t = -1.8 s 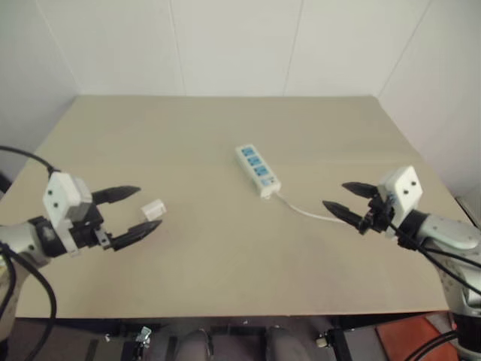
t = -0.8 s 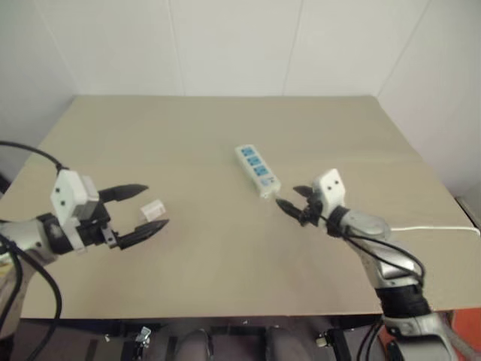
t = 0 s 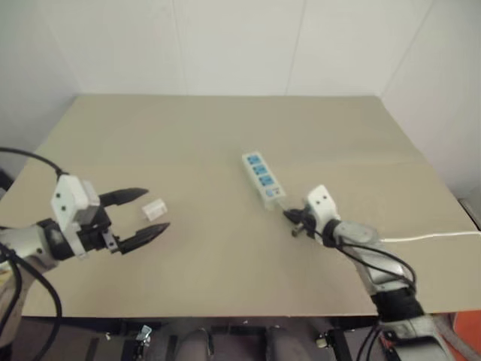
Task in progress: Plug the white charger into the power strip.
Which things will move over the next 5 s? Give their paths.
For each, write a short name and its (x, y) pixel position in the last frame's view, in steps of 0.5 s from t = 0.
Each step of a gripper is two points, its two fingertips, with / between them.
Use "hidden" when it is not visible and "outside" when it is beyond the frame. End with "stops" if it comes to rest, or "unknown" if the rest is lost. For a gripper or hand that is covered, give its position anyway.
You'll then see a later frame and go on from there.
white power strip with blue sockets: (264, 180) (265, 192) (266, 199) (266, 199) (265, 199) (264, 200) (260, 196) (245, 205) (229, 245) (222, 244) (221, 245)
left gripper: (149, 190)/(171, 223) (152, 189)/(172, 222) (153, 188)/(173, 221) (153, 188)/(173, 220) (153, 187)/(173, 220) (153, 187)/(174, 220) (153, 185)/(173, 219) (144, 180)/(163, 214) (138, 174)/(156, 209) (116, 144)/(128, 176) (134, 179)/(154, 190)
right gripper: (283, 212)/(286, 210) (284, 222)/(299, 211) (278, 221)/(301, 207) (266, 211)/(291, 202) (260, 213)/(286, 204) (258, 213)/(284, 206) (256, 209)/(281, 201) (256, 223)/(274, 202) (250, 259)/(255, 229) (243, 256)/(247, 228) (241, 260)/(247, 230)

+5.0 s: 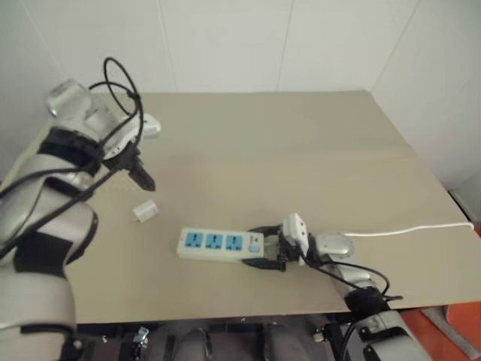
white charger: (147, 211) (147, 211) (147, 211) (147, 211) (161, 212) (197, 215) (232, 218) (234, 234) (234, 241) stops
left gripper: (134, 179)/(154, 190) (132, 199)/(155, 211) (138, 202)/(156, 213) (144, 205)/(157, 214) (161, 206)/(172, 217) (200, 207)/(206, 220) (238, 208)/(241, 224) (240, 225)/(243, 240) (241, 231)/(243, 246) stops

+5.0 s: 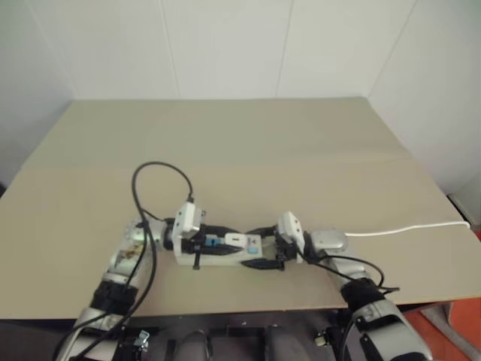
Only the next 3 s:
left gripper: (242, 233)/(243, 248) (239, 235)/(241, 251) (237, 237)/(238, 253) (211, 230)/(211, 254) (184, 217)/(182, 250) (146, 225)/(151, 258) (126, 226)/(133, 259)
right gripper: (240, 262)/(244, 232) (239, 263)/(244, 234) (238, 264)/(243, 235) (247, 266)/(251, 236) (262, 269)/(264, 238) (311, 259)/(317, 228) (334, 253)/(343, 222)

